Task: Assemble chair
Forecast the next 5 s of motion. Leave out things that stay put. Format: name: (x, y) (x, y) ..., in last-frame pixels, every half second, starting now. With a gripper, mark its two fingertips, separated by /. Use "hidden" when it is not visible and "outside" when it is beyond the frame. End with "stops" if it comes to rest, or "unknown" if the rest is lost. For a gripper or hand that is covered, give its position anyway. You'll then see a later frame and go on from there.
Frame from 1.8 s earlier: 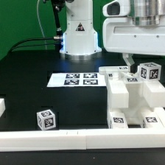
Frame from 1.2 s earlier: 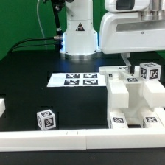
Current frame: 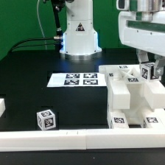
gripper: (147, 70)/(156, 74) (150, 70)/(153, 74) (152, 70)/(153, 74) (152, 69)/(153, 77) (132, 58)/(140, 64) (125, 56)/(133, 61) (87, 65)/(100, 67) (84, 68)/(99, 71) (49, 82)/(67, 84) (48, 83)/(66, 86) (35, 90)/(48, 95)

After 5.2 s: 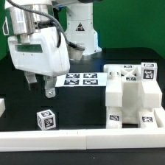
white tagged cube nut: (46, 120) (46, 120) (46, 120) (46, 120) (44, 109) (42, 92) (45, 87) (46, 88) (45, 90) stops
gripper: (35, 91)/(48, 96) (34, 95)/(47, 101) (40, 112)/(52, 120) (45, 117)/(57, 126) (45, 114)/(53, 117) (39, 92)/(50, 92) (40, 88)/(52, 88) (39, 88)/(50, 87) (39, 90)/(49, 89) (41, 89)/(50, 88) (38, 90)/(56, 88)

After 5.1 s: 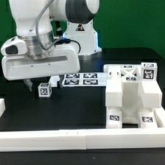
white tagged cube nut: (45, 90) (45, 90) (45, 90) (45, 90) (45, 87) (46, 80) (47, 67) (55, 56) (70, 50) (89, 48) (105, 49)
gripper: (37, 90)/(56, 88) (32, 94)/(55, 89) (30, 92)/(54, 91) (31, 90)/(53, 92) (37, 87)/(55, 90) (43, 80)/(53, 80) (43, 74)/(53, 74) (53, 55)/(65, 54) (53, 57)/(65, 57) (88, 47)/(102, 47) (101, 57)/(114, 56)

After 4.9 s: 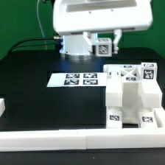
white tagged cube nut: (104, 47) (113, 54) (116, 61) (115, 66) (115, 68) (115, 68) (115, 68) (115, 68) (115, 68) (114, 68) (115, 69)
gripper: (96, 53)/(110, 52) (110, 60)/(123, 59) (108, 68)/(122, 67) (108, 73)/(121, 73) (108, 73)/(121, 73) (100, 74)/(129, 73) (97, 68)/(129, 67) (102, 71)/(128, 70) (109, 70)/(121, 71) (110, 70)/(120, 72) (113, 70)/(118, 73)

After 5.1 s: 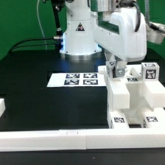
gripper: (113, 70)/(118, 73) (107, 68)/(134, 73) (104, 69)/(136, 70) (112, 69)/(125, 71) (115, 70)/(123, 73) (117, 70)/(122, 73) (104, 70)/(131, 74) (101, 72)/(134, 72) (110, 72)/(124, 73) (113, 72)/(121, 74) (113, 71)/(121, 76)

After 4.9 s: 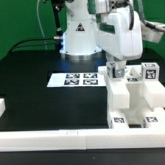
gripper: (114, 72)/(119, 75) (108, 69)/(130, 74) (102, 71)/(133, 72) (111, 71)/(124, 72) (117, 70)/(122, 73) (115, 69)/(123, 74) (107, 70)/(132, 73) (106, 71)/(131, 73) (113, 71)/(123, 73) (116, 71)/(117, 74) (111, 71)/(123, 75)

